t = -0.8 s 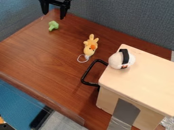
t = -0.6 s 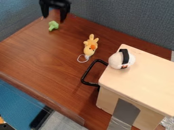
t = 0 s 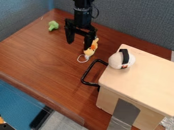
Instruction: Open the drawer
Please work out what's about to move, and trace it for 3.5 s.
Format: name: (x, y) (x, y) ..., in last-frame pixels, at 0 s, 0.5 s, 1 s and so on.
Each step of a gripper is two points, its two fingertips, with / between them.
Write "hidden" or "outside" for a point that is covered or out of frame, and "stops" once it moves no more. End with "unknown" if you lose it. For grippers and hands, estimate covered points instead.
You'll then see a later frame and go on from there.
wooden drawer with red front and black handle: (129, 87) (128, 87) (123, 84) (115, 80) (100, 72) (94, 69) stops
black robot gripper: (70, 43)/(86, 50) (82, 58)/(96, 65) (79, 63)/(88, 66) (74, 64)/(77, 66) (60, 57)/(64, 59) (54, 53)/(59, 56) (49, 35)/(65, 42) (46, 27)/(64, 36)

